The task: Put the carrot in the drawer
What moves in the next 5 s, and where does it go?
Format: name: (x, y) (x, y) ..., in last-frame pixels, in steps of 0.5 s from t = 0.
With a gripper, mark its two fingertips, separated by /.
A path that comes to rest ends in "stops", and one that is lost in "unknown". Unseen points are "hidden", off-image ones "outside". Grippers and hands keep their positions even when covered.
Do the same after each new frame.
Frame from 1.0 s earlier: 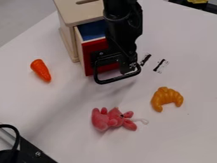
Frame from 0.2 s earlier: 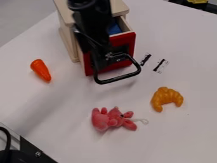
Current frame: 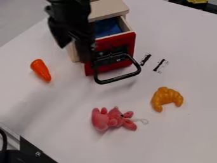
orange toy carrot: (41, 70) (41, 70) (41, 70) (39, 69) (38, 69) (40, 69) (42, 69) (41, 48) (52, 27) (73, 26) (93, 25)
black robot gripper: (86, 63)/(62, 48) (58, 54)/(29, 51) (44, 57)/(16, 66) (49, 68)/(24, 78) (52, 75)/(31, 85) (52, 78)/(36, 84) (52, 80)/(40, 83) (52, 61)/(39, 64) (56, 43)/(43, 42) (70, 42)/(61, 39) (84, 41)/(79, 35)

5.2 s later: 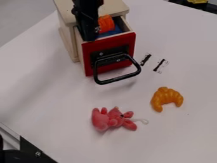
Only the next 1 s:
orange toy carrot: (102, 25) (104, 31) (105, 37)
red-fronted drawer with black handle: (104, 48) (105, 50) (106, 52)
black robot gripper: (90, 41)/(86, 34) (95, 44)/(89, 34) (99, 47)/(92, 34)

